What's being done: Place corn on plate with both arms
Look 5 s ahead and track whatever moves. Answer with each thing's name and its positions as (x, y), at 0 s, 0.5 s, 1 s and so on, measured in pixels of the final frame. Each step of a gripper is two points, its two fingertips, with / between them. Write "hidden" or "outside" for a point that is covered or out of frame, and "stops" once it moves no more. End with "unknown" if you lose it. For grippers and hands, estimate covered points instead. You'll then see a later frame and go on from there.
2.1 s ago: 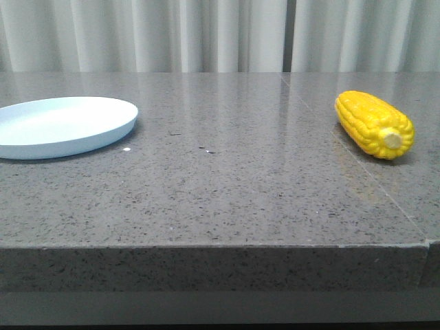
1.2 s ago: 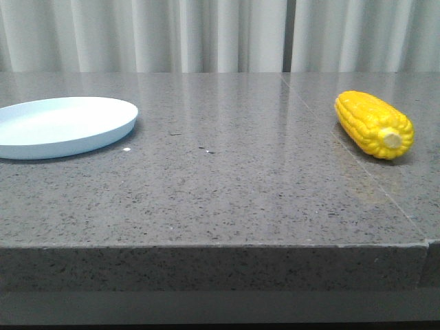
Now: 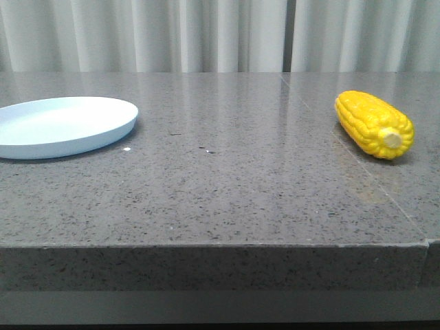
light blue plate: (55, 127) (55, 127) (55, 127) (55, 127) (55, 127) (55, 127) (66, 131) (153, 85) (180, 114) (184, 132) (184, 132)
robot's left gripper: outside outside outside outside outside outside/(12, 121) outside (86, 56)/(87, 55) (122, 98)/(123, 97) (98, 86)/(118, 81) outside

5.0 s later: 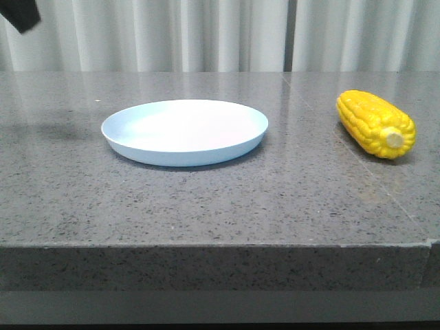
yellow corn cob: (375, 124) (375, 124) (375, 124) (375, 124) (375, 124) (375, 124) (378, 120) (350, 73) (280, 47) (224, 94) (202, 113)
robot's left gripper: (22, 2)/(22, 2) outside outside outside outside outside outside outside outside outside outside
robot's right gripper: outside outside outside outside outside (354, 111)/(413, 132) (355, 131)/(393, 145) (353, 60)/(387, 75) (232, 81)/(267, 88) (188, 121)/(223, 123) (182, 119)/(227, 122)

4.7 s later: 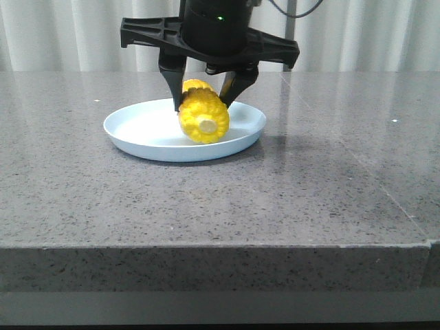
robot's right gripper: (188, 119)/(223, 122) (181, 105)/(229, 110) (288, 9)/(288, 9) (420, 2)/(420, 2) outside outside outside stops

